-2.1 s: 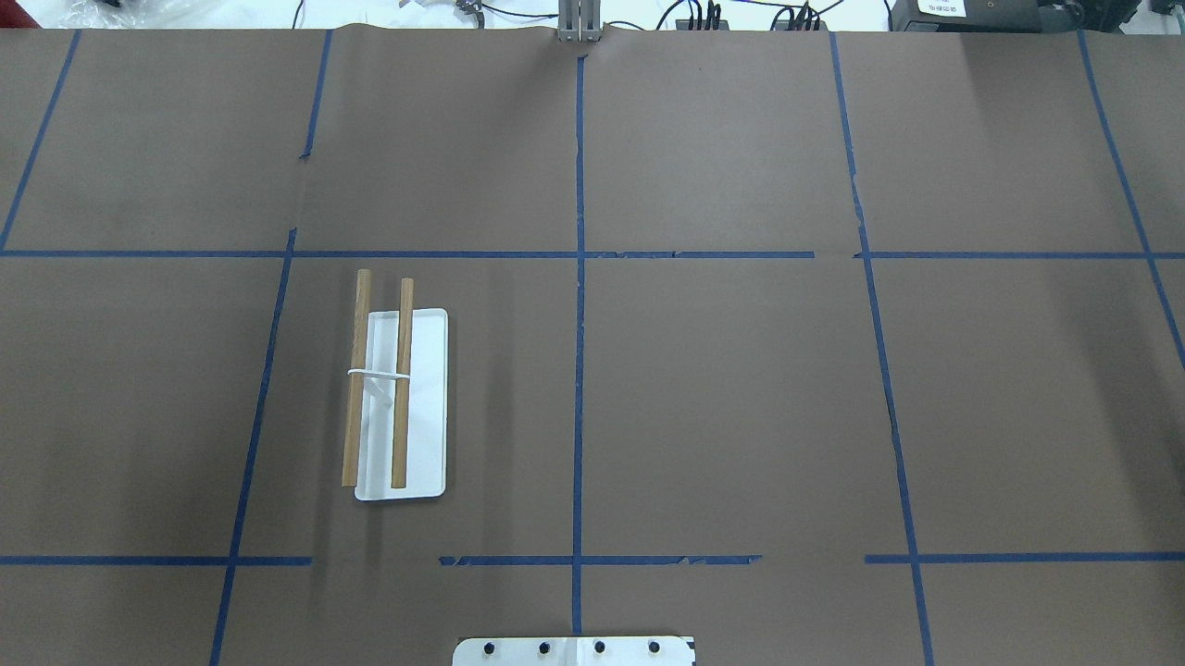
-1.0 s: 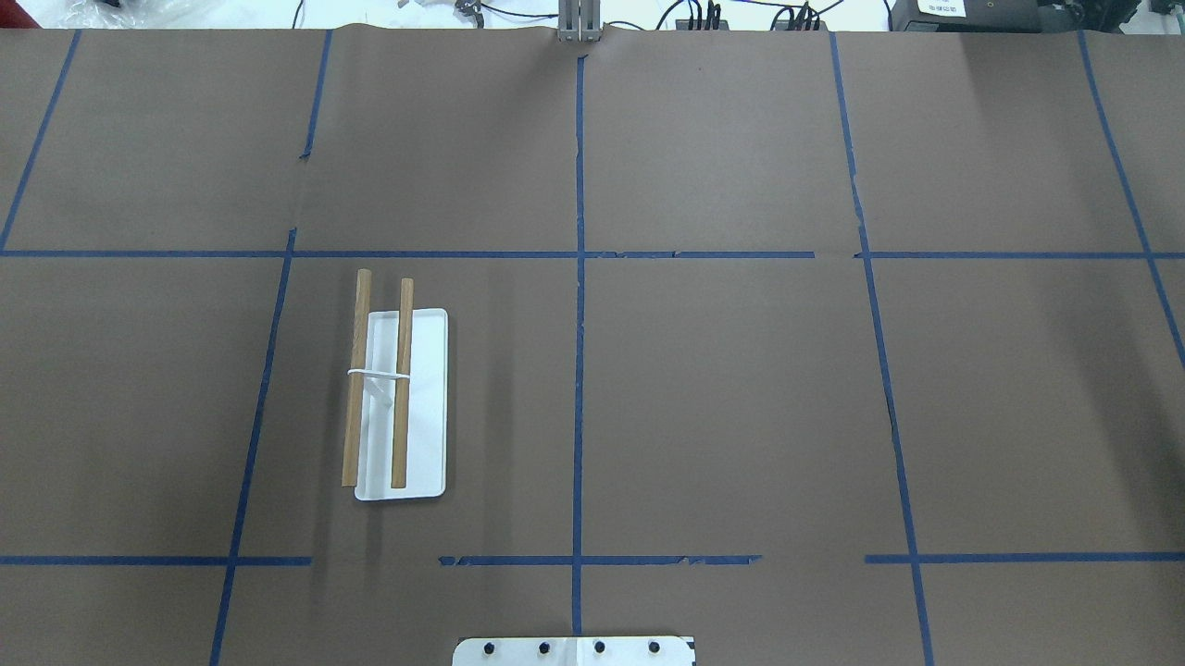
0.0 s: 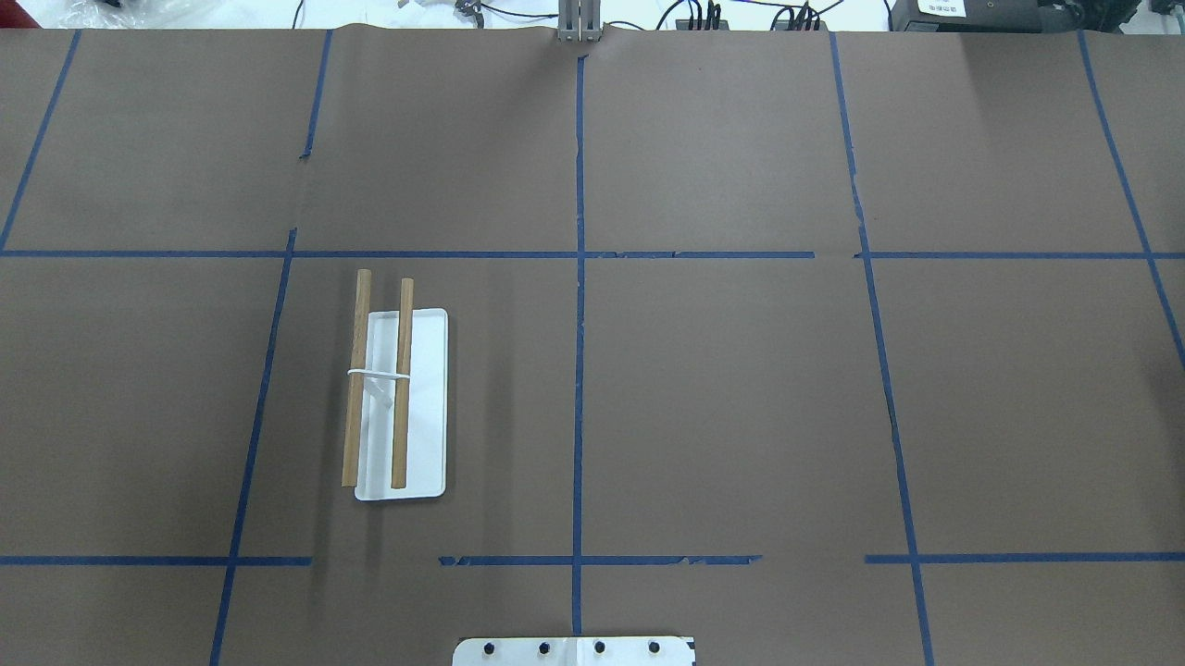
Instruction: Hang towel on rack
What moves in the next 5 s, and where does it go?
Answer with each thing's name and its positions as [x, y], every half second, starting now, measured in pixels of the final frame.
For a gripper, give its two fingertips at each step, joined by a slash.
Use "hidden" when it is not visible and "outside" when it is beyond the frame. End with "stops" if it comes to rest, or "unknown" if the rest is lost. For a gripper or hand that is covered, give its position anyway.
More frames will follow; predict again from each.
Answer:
purple towel: hidden hidden hidden hidden hidden hidden [1171, 301] [1133, 281] [1073, 236] [926, 245] [799, 284]
robot's left gripper: outside outside outside outside outside outside outside outside outside [89, 191]/[142, 186] [313, 244]/[371, 223]
robot's right gripper: outside outside outside outside outside outside outside outside [1183, 187]/[1183, 188] [1007, 197]/[1009, 198] [861, 243]/[862, 243]

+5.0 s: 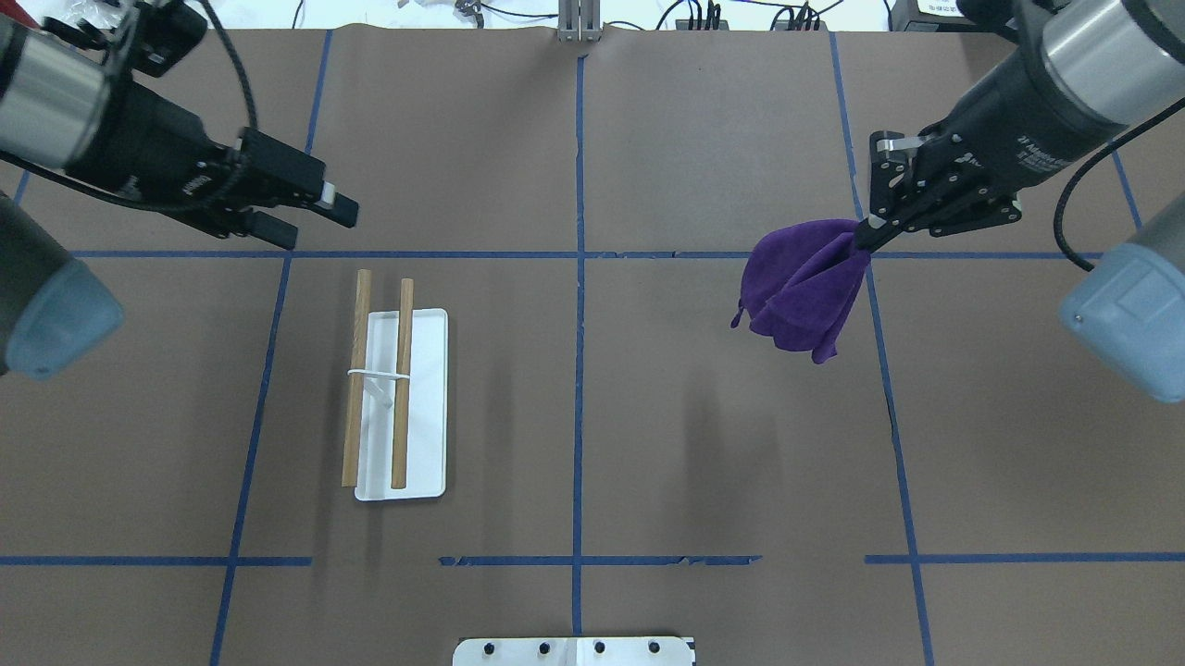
purple towel: [802, 283] [740, 297] [681, 311] [668, 317] [654, 319] [655, 324] [657, 329] [596, 337] [507, 341] [420, 340] [387, 340]
robot's left gripper: [303, 241]/[360, 220] [451, 301]/[517, 255] [533, 292]/[604, 235] [580, 278]/[648, 217] [600, 291]/[661, 236] [623, 294]/[650, 270] [632, 279]/[634, 278] [589, 295]/[591, 294] [507, 308]/[508, 306] [353, 289]/[354, 287] [279, 307]/[281, 306]
robot's right gripper: [866, 241]/[868, 242] [777, 262]/[778, 262] [728, 281]/[729, 280] [702, 287]/[704, 286] [690, 289]/[692, 289] [693, 288]/[695, 287] [703, 284]/[705, 283] [735, 297]/[792, 280] [815, 295]/[897, 277] [865, 278]/[949, 266] [875, 270]/[960, 258]

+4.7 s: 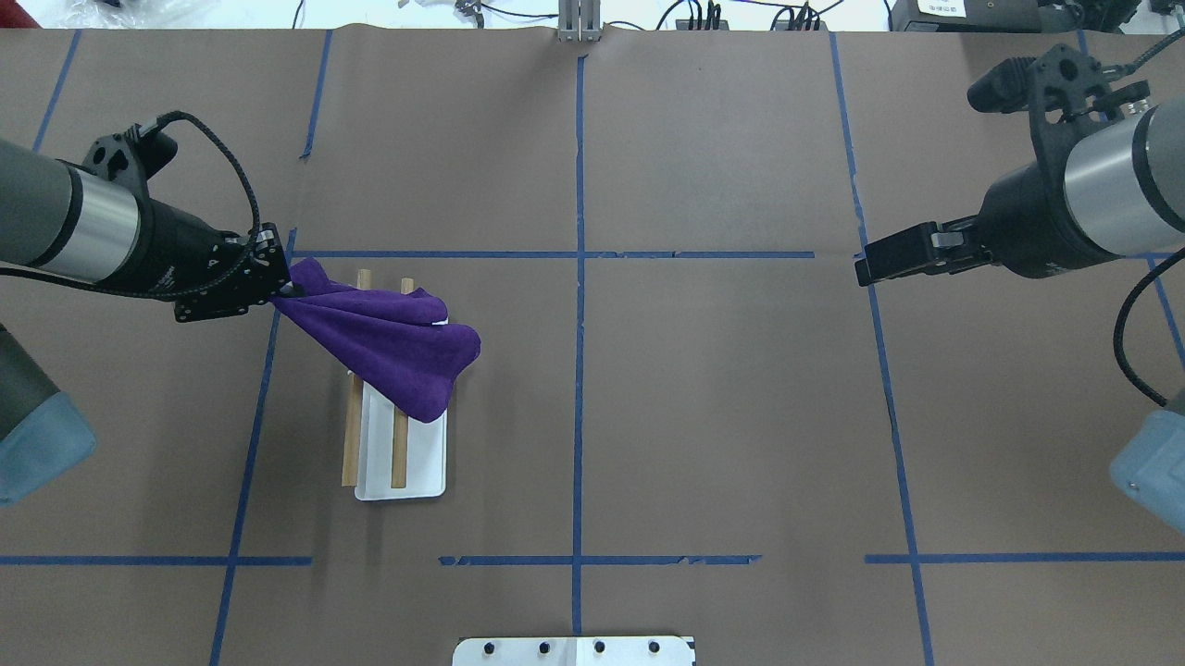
robot's left gripper: [306, 297]/[307, 296] [273, 310]/[274, 309] [247, 321]/[276, 303] [199, 324]/[263, 294] [59, 255]/[129, 253] outside outside outside stops
robot's right gripper: [869, 274]/[953, 262] [877, 270]/[962, 258] [886, 275]/[971, 264] [933, 281]/[1019, 274] [1098, 250]/[1182, 240] outside outside outside outside outside outside

